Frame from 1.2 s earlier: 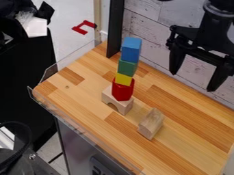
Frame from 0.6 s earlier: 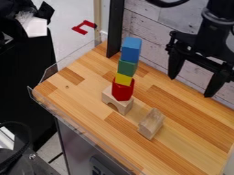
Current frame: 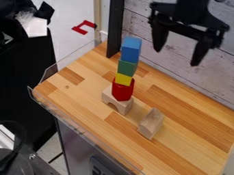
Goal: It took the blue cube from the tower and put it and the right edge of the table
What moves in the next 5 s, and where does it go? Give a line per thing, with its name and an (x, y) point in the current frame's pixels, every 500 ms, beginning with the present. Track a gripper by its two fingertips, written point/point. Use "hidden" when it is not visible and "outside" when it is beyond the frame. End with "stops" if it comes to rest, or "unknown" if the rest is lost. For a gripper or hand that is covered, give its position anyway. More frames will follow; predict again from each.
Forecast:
blue cube: (131, 50) (131, 50) (131, 50) (131, 50) (131, 50) (133, 50) (135, 50) (133, 46) (145, 43) (192, 85) (195, 117)
black robot gripper: (158, 51)/(194, 65) (136, 42)/(171, 54) (130, 40)/(164, 50) (124, 37)/(157, 45) (114, 35)/(148, 42) (120, 42)/(147, 47) (125, 48)/(146, 52) (123, 45)/(143, 48) (134, 42)/(155, 47) (180, 82)/(204, 90) (183, 114)/(207, 124)

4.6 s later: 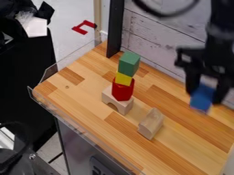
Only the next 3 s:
blue cube: (203, 98) (193, 122) (187, 141) (186, 152) (183, 155) stops
black robot gripper: (190, 95)/(215, 104) (182, 119)/(205, 129) (176, 139)/(198, 150) (173, 149)/(196, 161) (163, 145)/(195, 161) (172, 107)/(208, 122) (172, 82)/(210, 98)

